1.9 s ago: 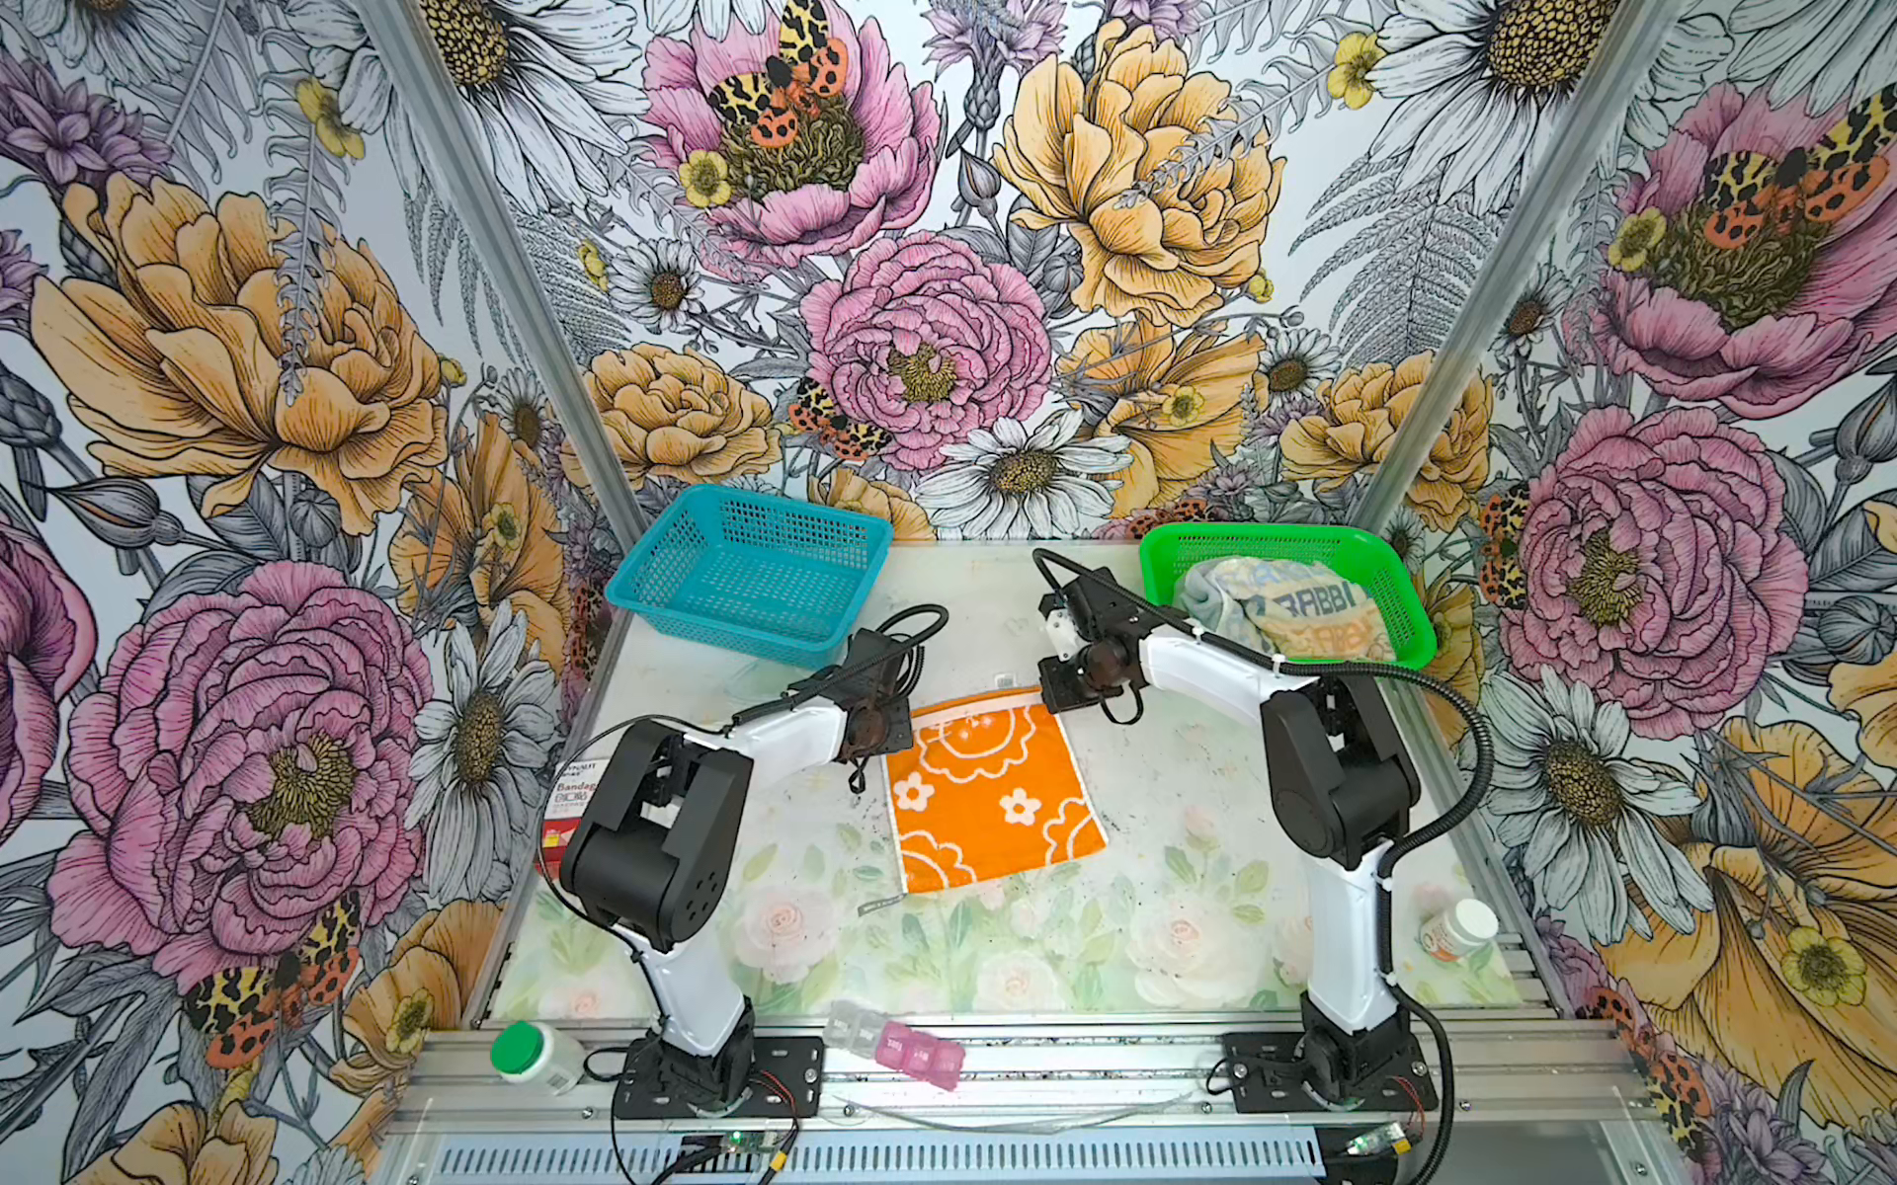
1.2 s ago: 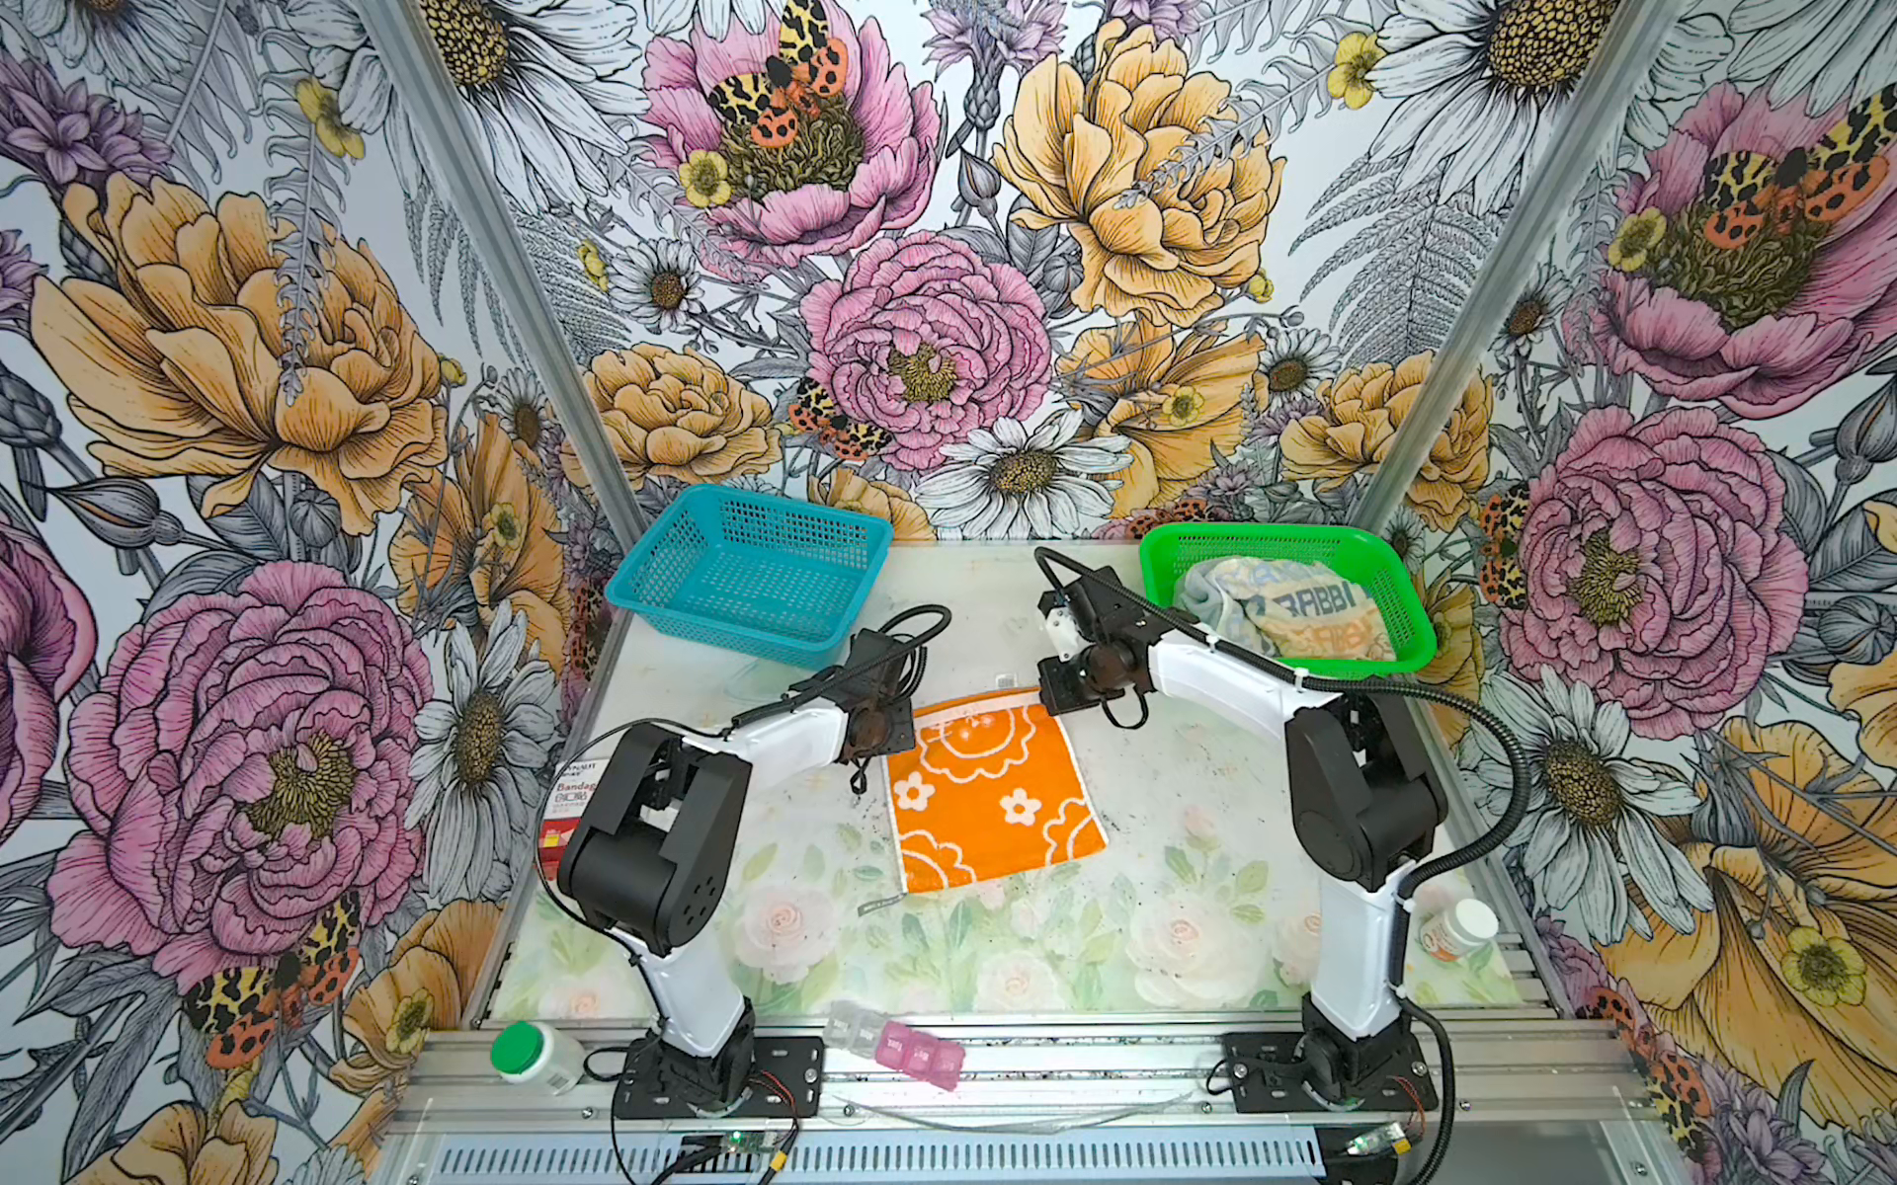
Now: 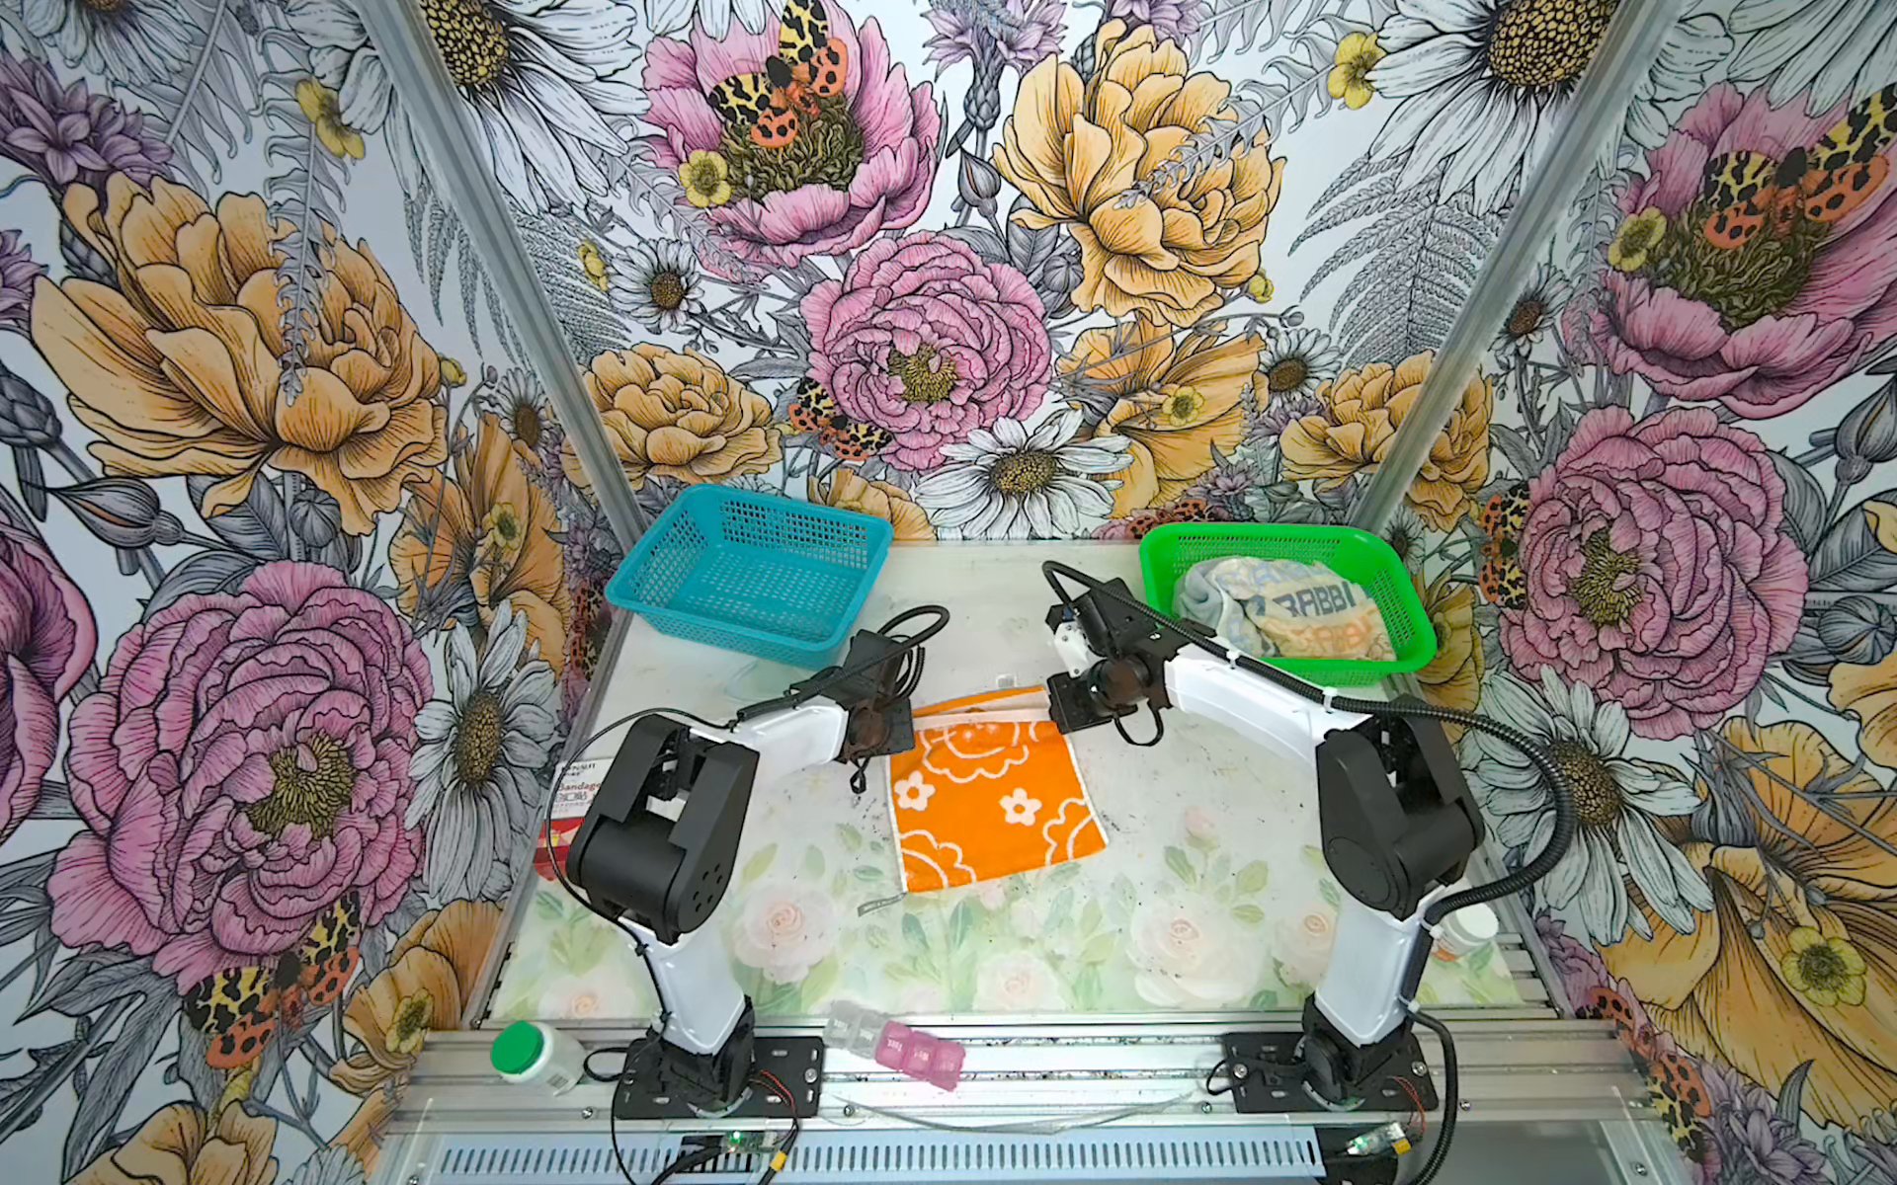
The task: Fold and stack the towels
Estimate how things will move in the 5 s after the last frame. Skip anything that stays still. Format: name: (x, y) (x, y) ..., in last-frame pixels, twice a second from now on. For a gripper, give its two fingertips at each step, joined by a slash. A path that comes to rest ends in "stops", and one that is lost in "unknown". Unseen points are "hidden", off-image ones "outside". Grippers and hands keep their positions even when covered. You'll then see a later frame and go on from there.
left gripper: (889, 752)/(901, 747) (892, 750)/(904, 744) (895, 747)/(906, 741) (897, 744)/(909, 738) (894, 733)/(906, 729) (892, 731)/(904, 728) (886, 734)/(901, 730) (884, 740)/(905, 734) (901, 750)/(926, 744) (918, 829)/(941, 812) (925, 871)/(944, 849)
right gripper: (1052, 717)/(1061, 729) (1052, 720)/(1061, 732) (1055, 720)/(1063, 732) (1055, 720)/(1064, 732) (1053, 711)/(1062, 723) (1048, 688)/(1057, 700) (1038, 681)/(1048, 694) (1035, 685)/(1048, 703) (1037, 704)/(1056, 737) (1032, 777)/(1054, 805) (1041, 812)/(1062, 835)

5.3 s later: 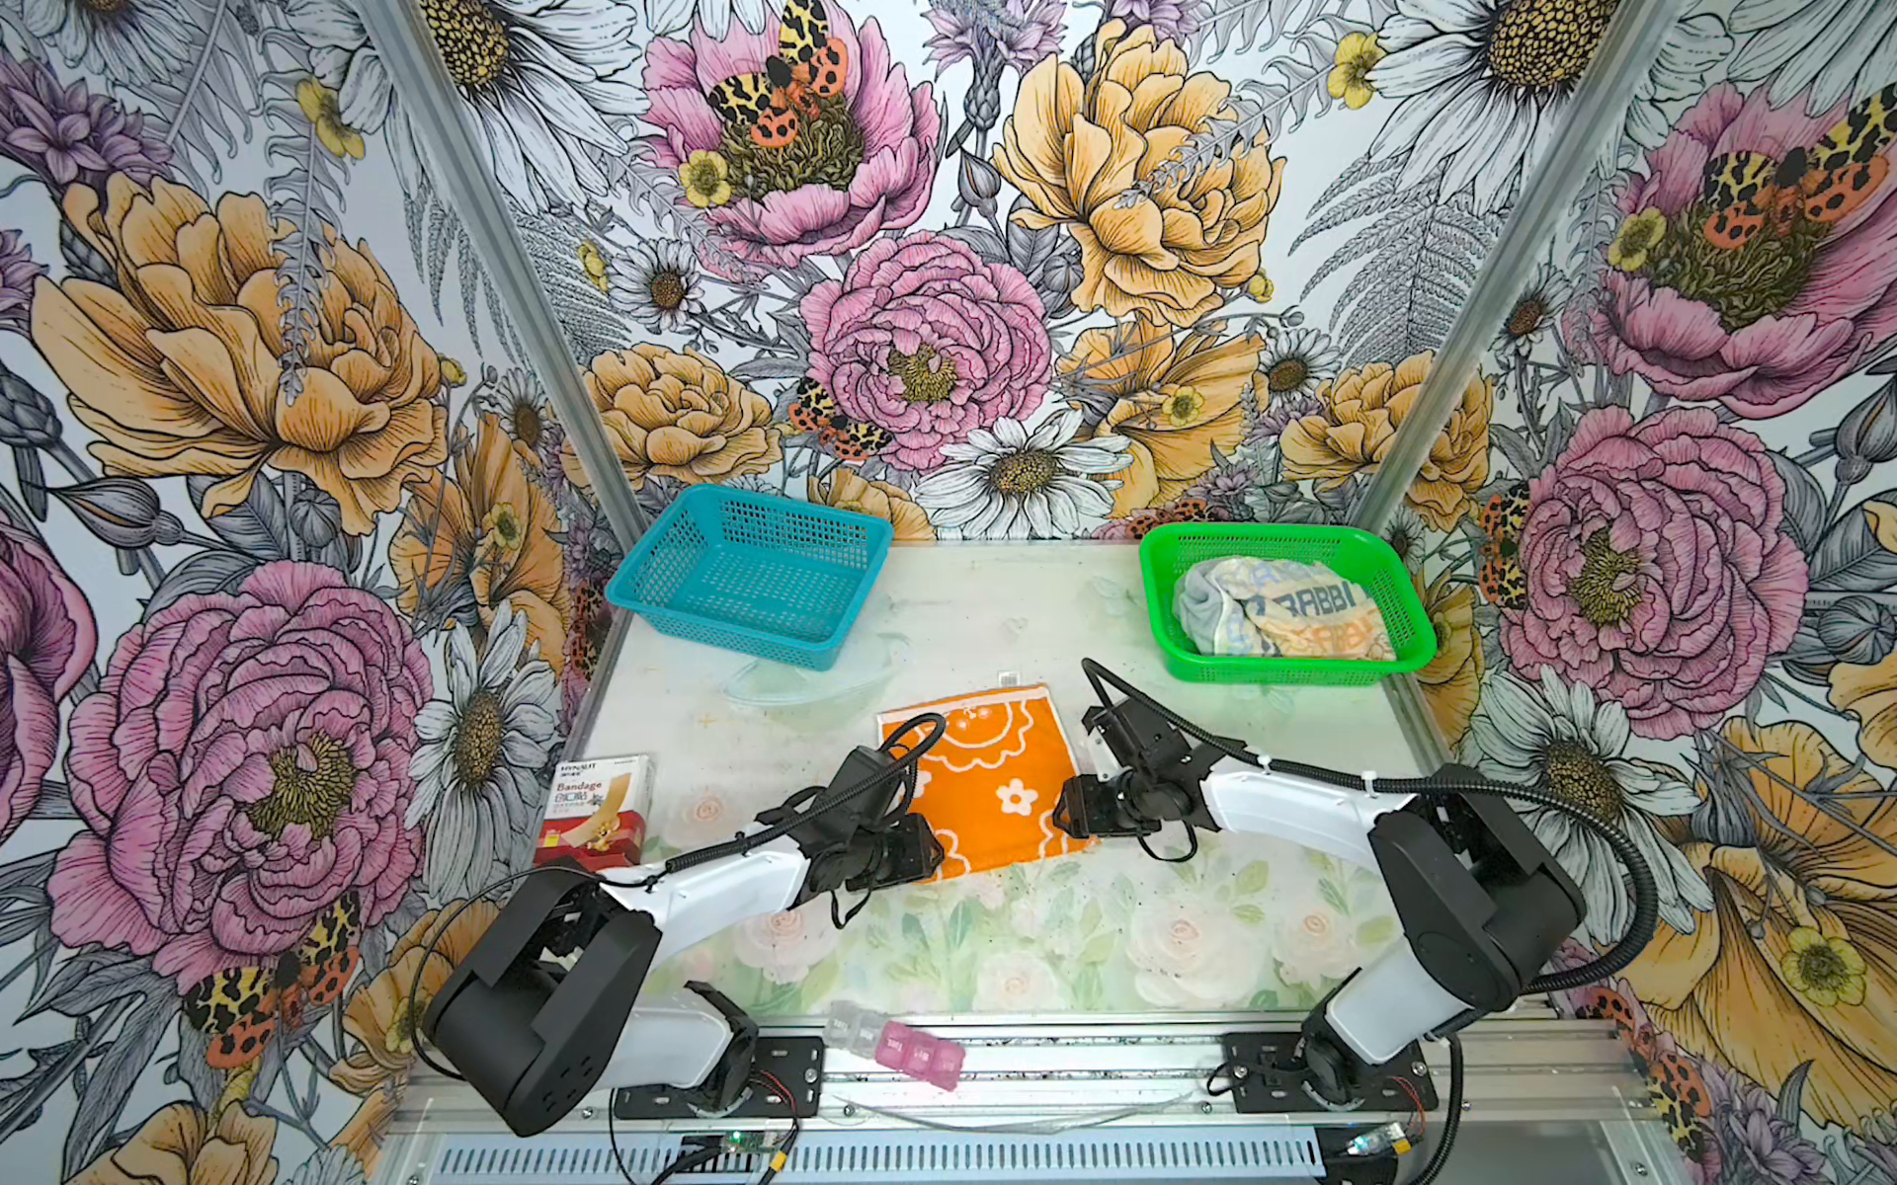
left gripper: (925, 874)/(943, 853) (910, 881)/(927, 858) (900, 887)/(913, 869) (900, 894)/(911, 882) (904, 902)/(913, 893) (898, 878)/(907, 869) (892, 837)/(901, 828) (892, 780)/(901, 771) (891, 767)/(901, 757) stops
right gripper: (1055, 812)/(1073, 835) (1079, 820)/(1095, 845) (1082, 833)/(1095, 854) (1087, 850)/(1097, 866) (1098, 869)/(1107, 881) (1088, 821)/(1097, 833) (1077, 770)/(1086, 782) (1071, 743)/(1080, 754) (1069, 731)/(1078, 745) stops

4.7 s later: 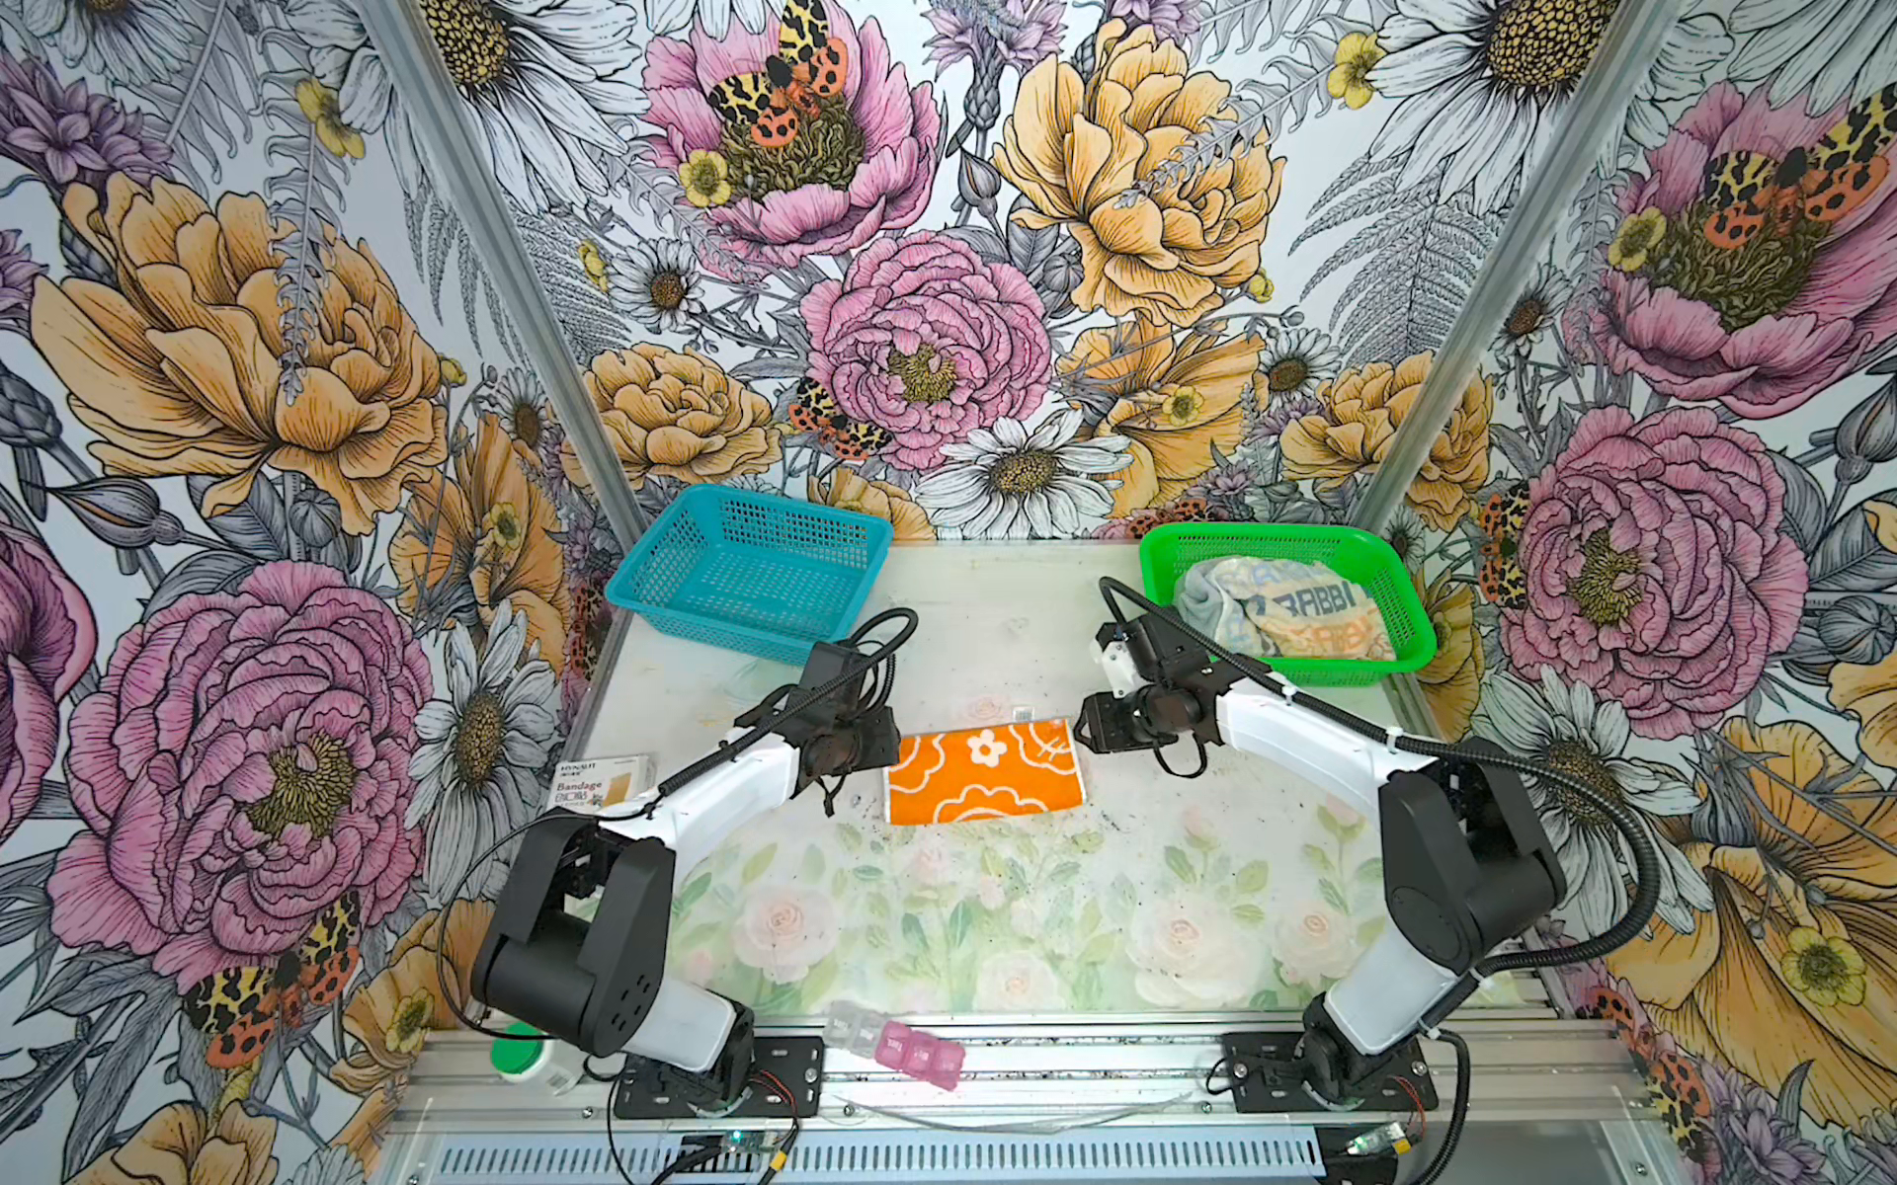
orange flower-patterned towel: (984, 773) (984, 773) (984, 773) (984, 771) (975, 763) (972, 761) (972, 761) (972, 761) (975, 761) (960, 717) (938, 677)
left gripper: (886, 764)/(898, 752) (890, 763)/(903, 752) (892, 761)/(907, 752) (895, 759)/(910, 750) (890, 756)/(905, 747) (882, 755)/(902, 744) (901, 767)/(904, 729) (907, 770)/(904, 738) (909, 765)/(912, 745) (913, 693)/(925, 684) (902, 640)/(916, 633)
right gripper: (1076, 726)/(1091, 750) (1068, 723)/(1081, 743) (1061, 720)/(1073, 738) (1064, 722)/(1073, 738) (1062, 720)/(1071, 733) (1044, 713)/(1063, 739) (981, 747)/(1002, 773) (1002, 741)/(1020, 764) (999, 741)/(1020, 764) (1014, 723)/(1034, 758) (1020, 712)/(1046, 754)

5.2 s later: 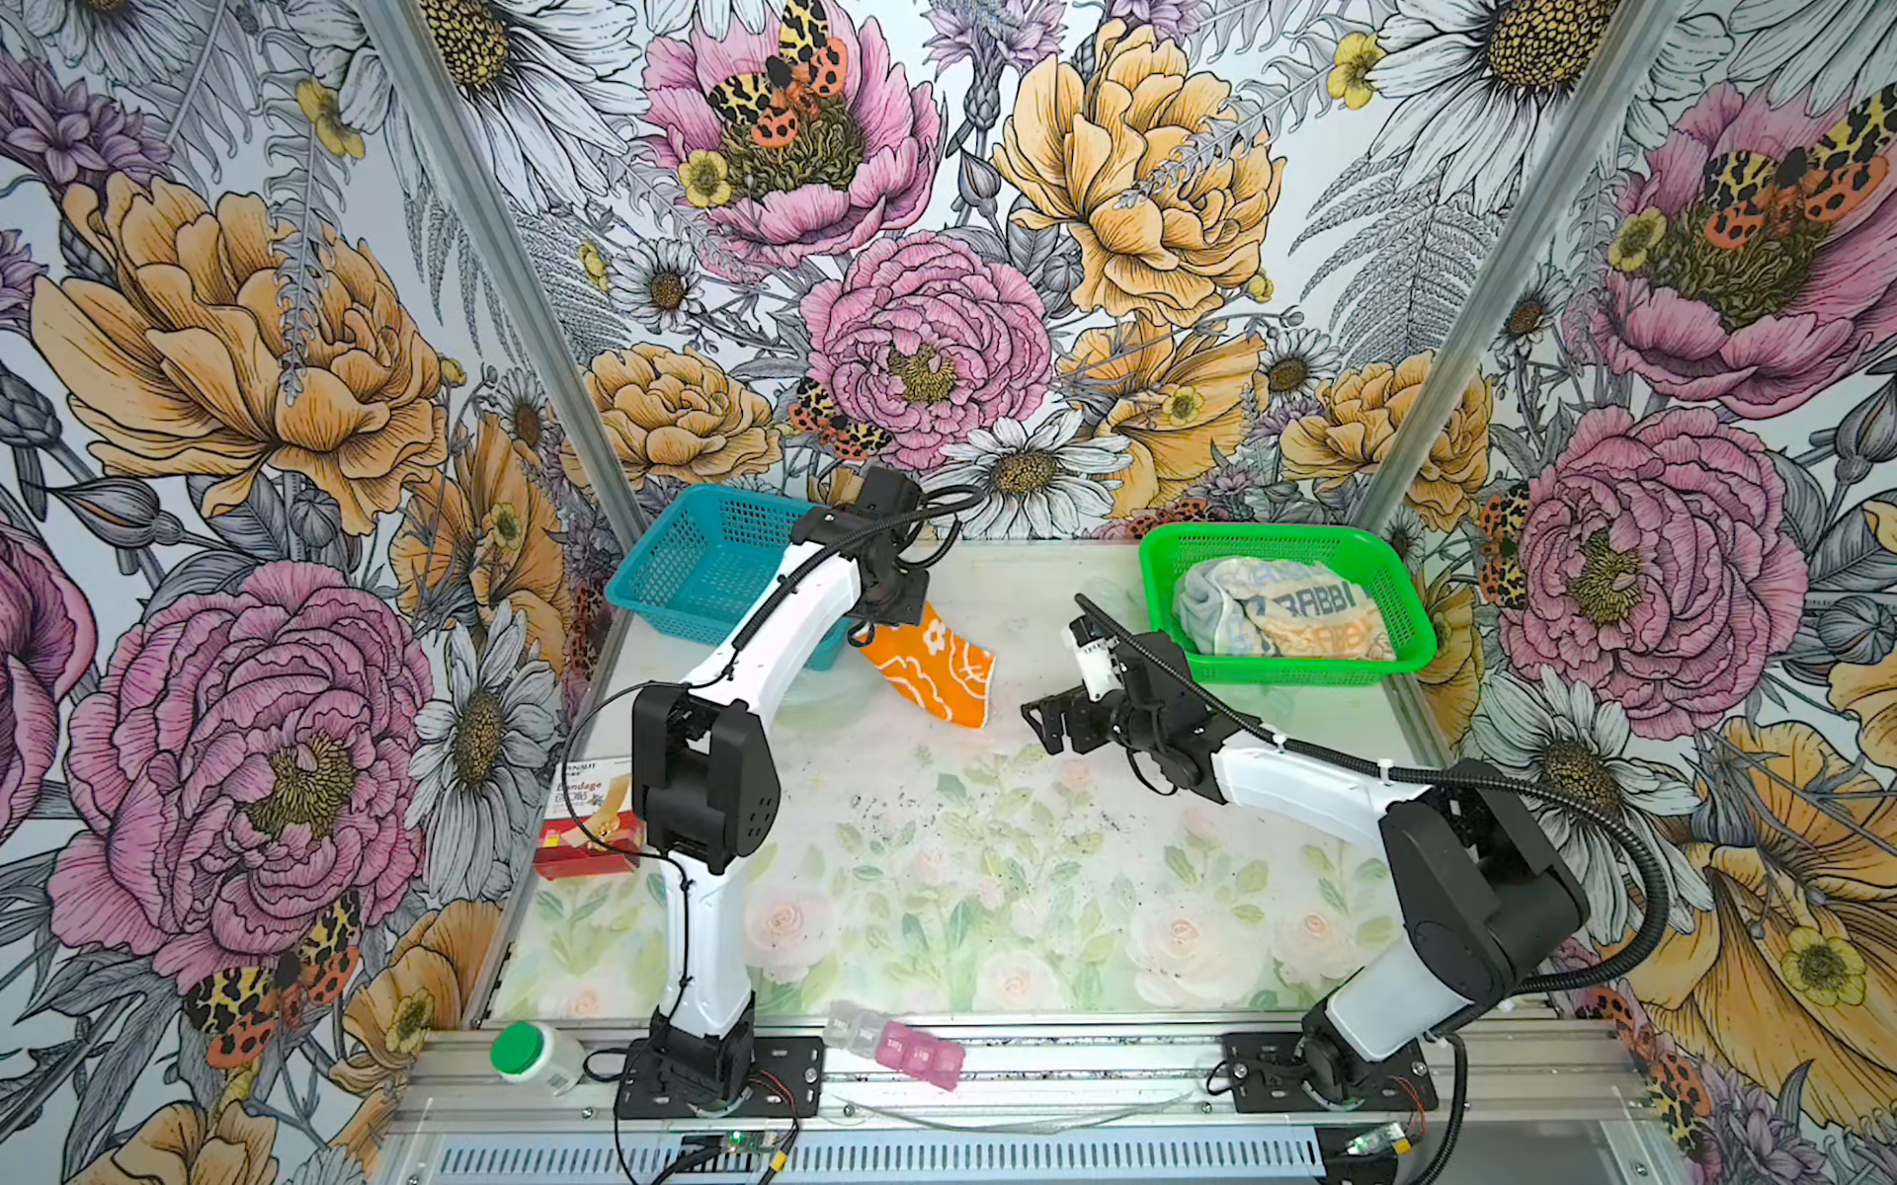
orange flower-patterned towel: (931, 664) (882, 616) (848, 587) (826, 575) (790, 576) (761, 584) stops
left gripper: (898, 622)/(913, 616) (866, 580)/(881, 578) (824, 552)/(839, 549) (782, 545)/(797, 542) (753, 560)/(767, 557) (733, 576)/(749, 572) (745, 567)/(771, 559) (799, 598)/(815, 572) (814, 614)/(829, 582) (839, 635)/(861, 599) (912, 689)/(953, 645)
right gripper: (1023, 708)/(1049, 752) (1016, 691)/(1048, 739) (1010, 697)/(1043, 745) (1007, 705)/(1040, 752) (1001, 706)/(1037, 753) (996, 714)/(1034, 758) (993, 714)/(1031, 758) (993, 714)/(1031, 758) (991, 714)/(1029, 756) (1028, 696)/(1061, 737) (1142, 634)/(1157, 673)

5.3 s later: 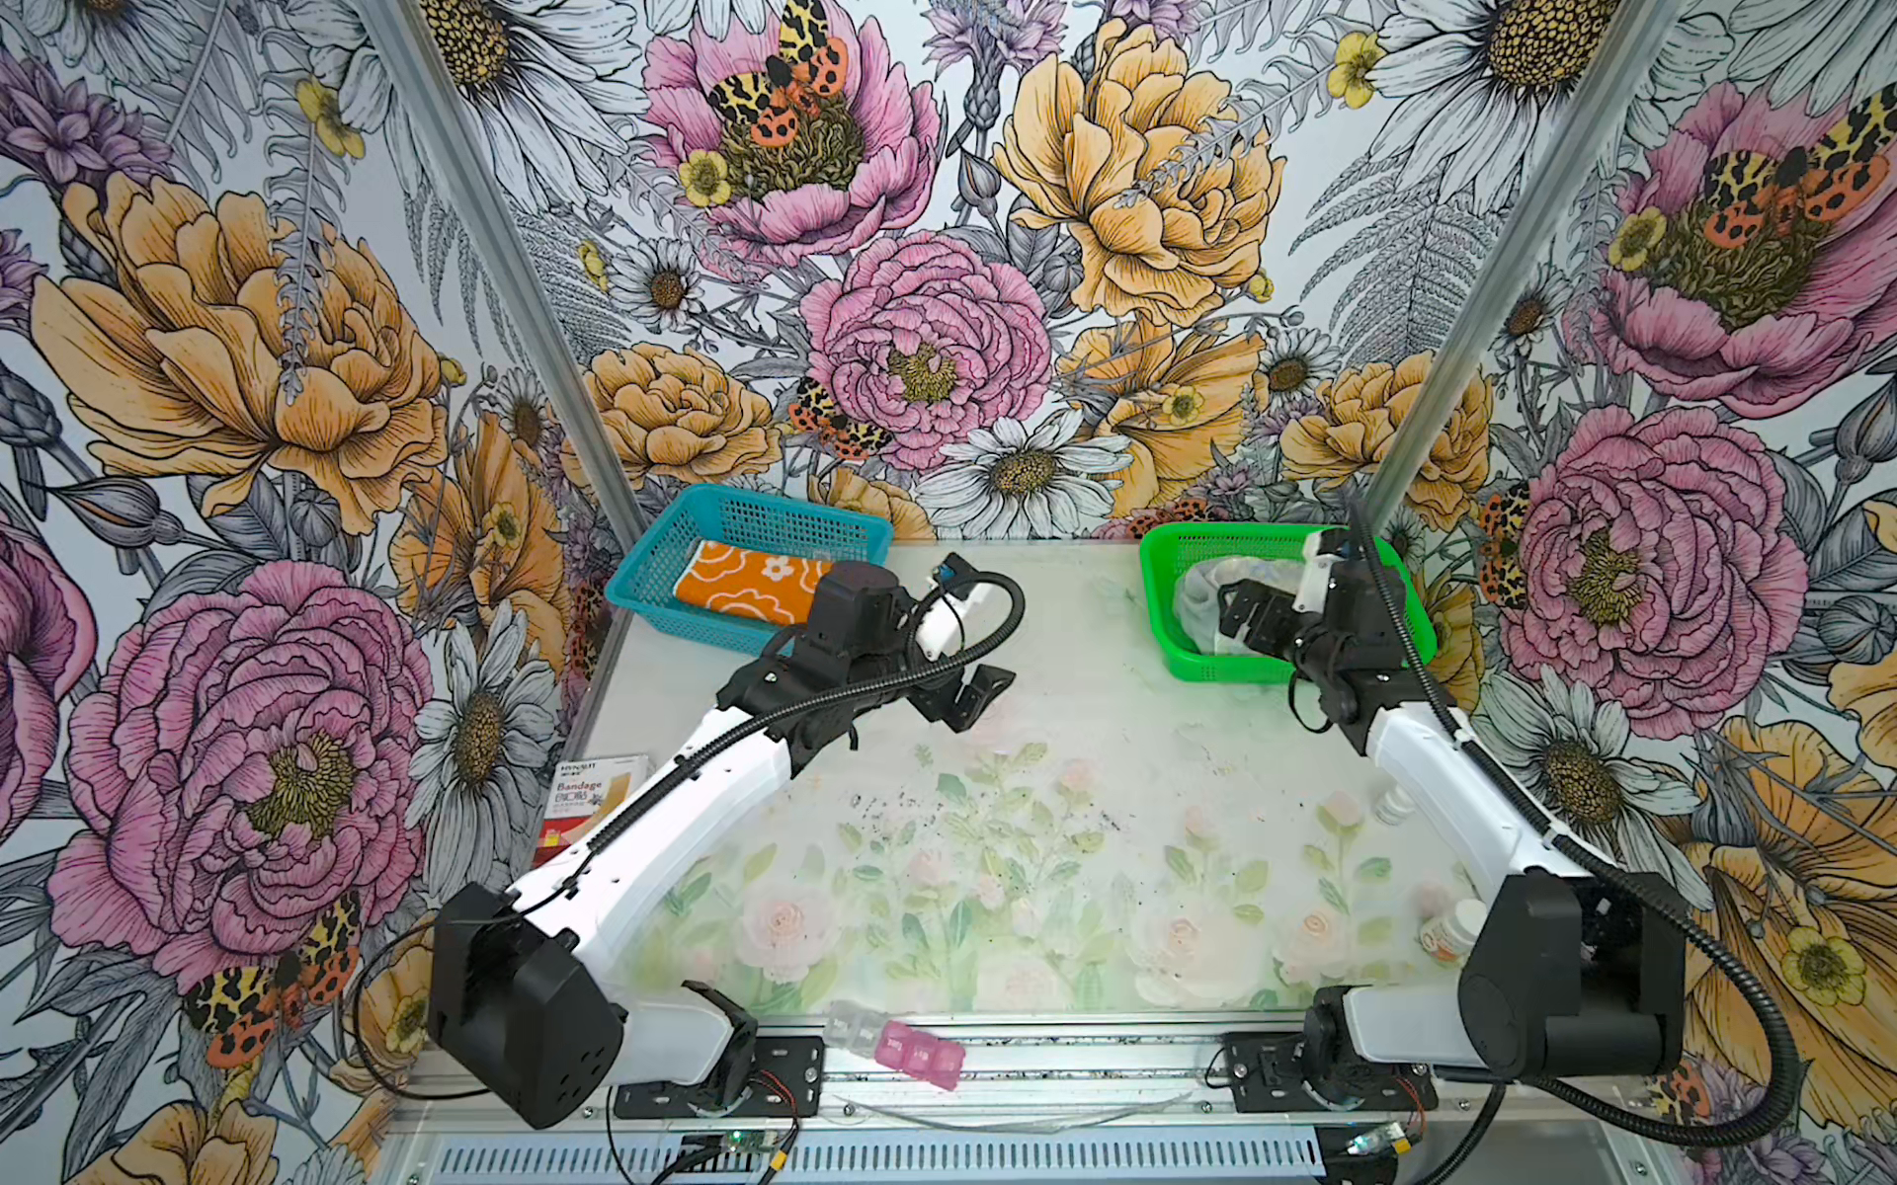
cream towel with RABBIT lettering: (1295, 610) (1293, 610) (1290, 610) (1280, 608) (1258, 605) (1250, 604) (1245, 604) (1242, 604) (1242, 604) (1228, 571) (1044, 568)
left gripper: (960, 726)/(1014, 675) (979, 737)/(1037, 689) (998, 747)/(1059, 702) (1002, 750)/(1064, 705) (995, 742)/(1055, 696) (989, 735)/(1047, 688) (984, 727)/(1041, 682) (981, 723)/(1037, 678) (981, 723)/(1037, 678) (979, 723)/(1035, 676) (948, 700)/(994, 640)
right gripper: (1218, 592)/(1221, 631) (1230, 595)/(1240, 628) (1242, 598)/(1259, 626) (1254, 579)/(1267, 604) (1200, 433)/(1231, 492) (1186, 464)/(1212, 516) (1186, 548)/(1201, 581) (1190, 600)/(1198, 619) (1189, 606)/(1198, 619) (1191, 527)/(1200, 539) (1108, 537)/(1119, 554)

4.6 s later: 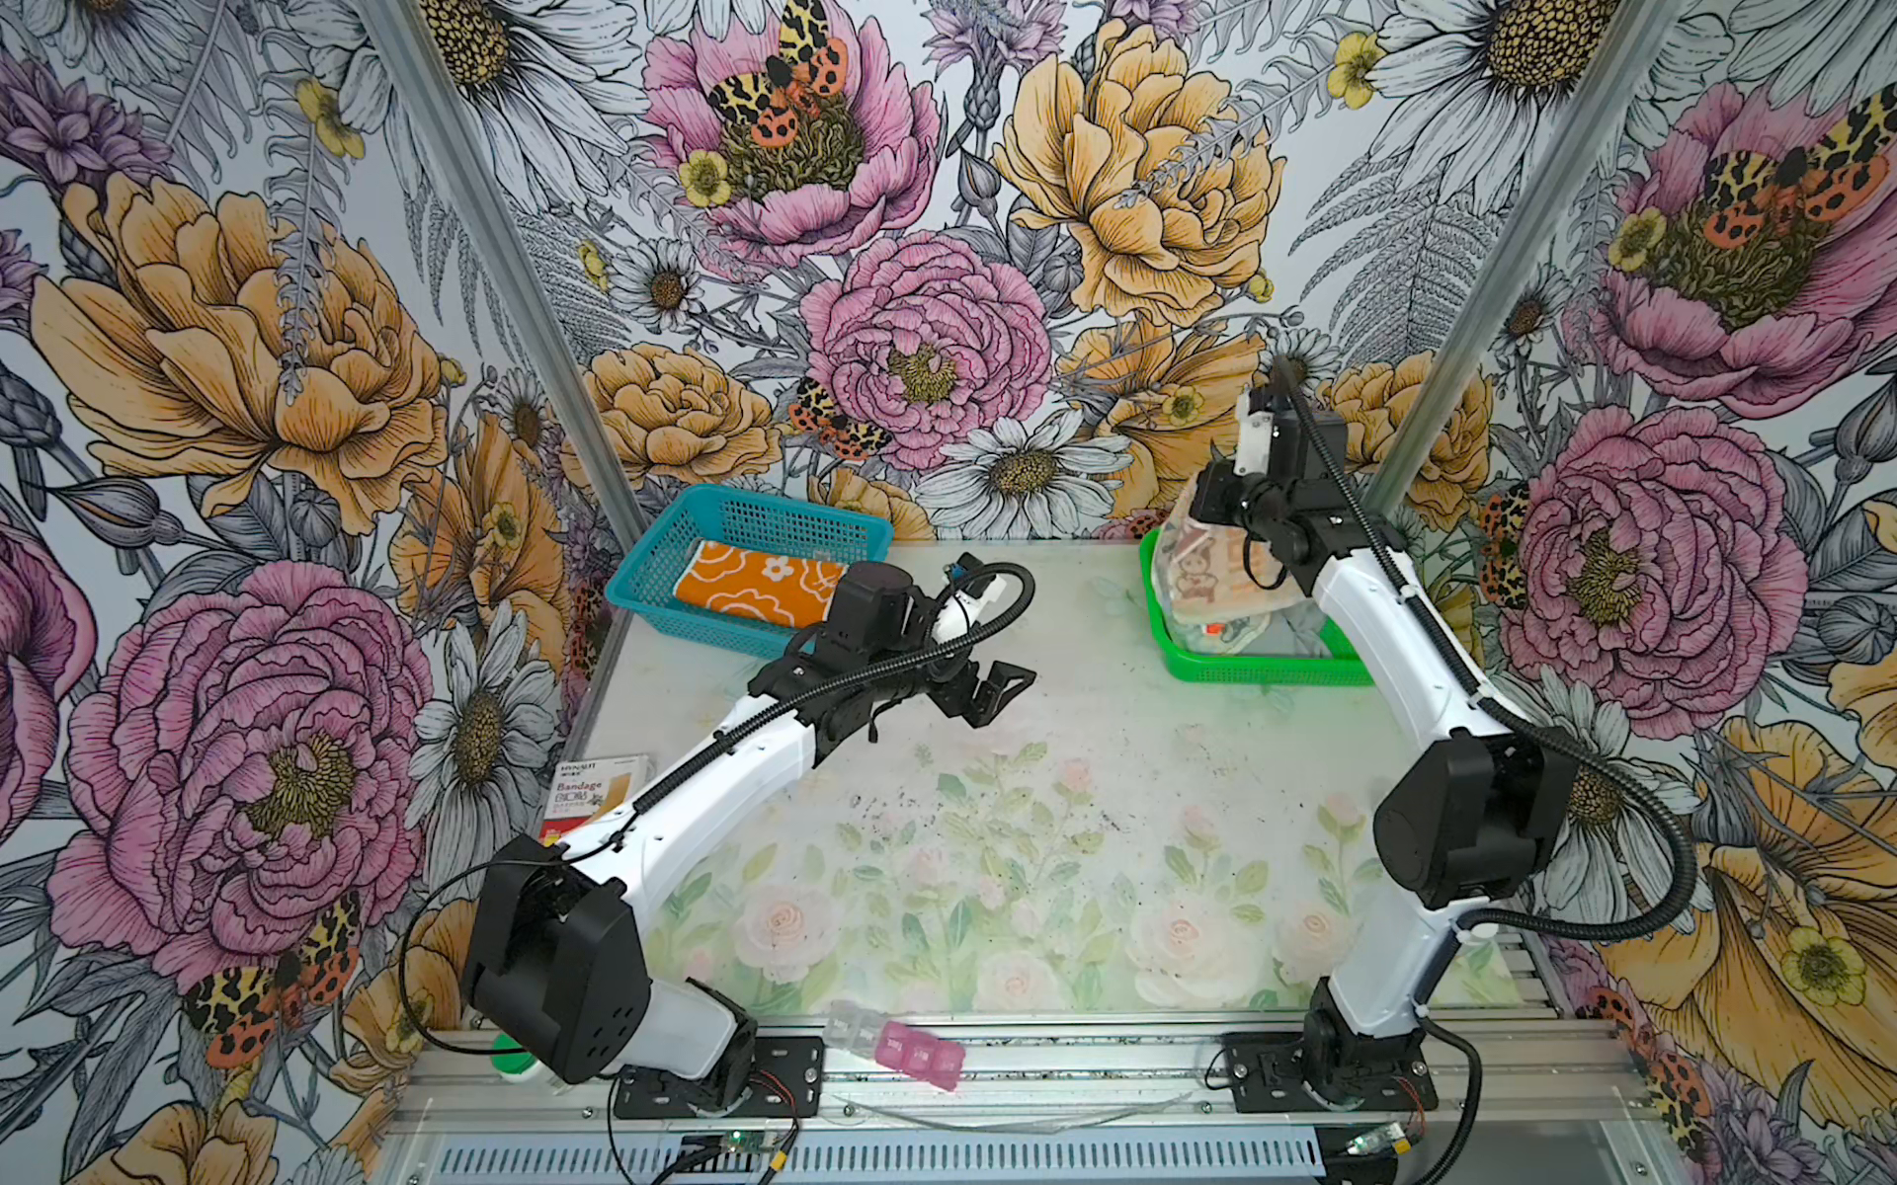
cream towel with RABBIT lettering: (1224, 563) (1015, 583) (1040, 783) (1073, 797) (1079, 797) (1079, 790) (1063, 765) (1000, 727) (979, 711) stops
left gripper: (978, 723)/(1034, 675) (941, 707)/(984, 645) (923, 852)/(937, 803) (944, 799)/(947, 765) (958, 791)/(967, 768) (959, 795)/(968, 777) (941, 806)/(950, 785) (906, 821)/(915, 800) (887, 839)/(897, 818) stops
right gripper: (1192, 507)/(1200, 518) (1097, 559)/(1109, 577) (1147, 804)/(1159, 822) (1194, 825)/(1194, 843) (1185, 806)/(1188, 821) (1172, 766)/(1175, 780) (1133, 702)/(1136, 718) (1050, 670)/(1053, 696) (1025, 706)/(1029, 736) (1031, 752)/(1039, 777) (1029, 767)/(1037, 788)

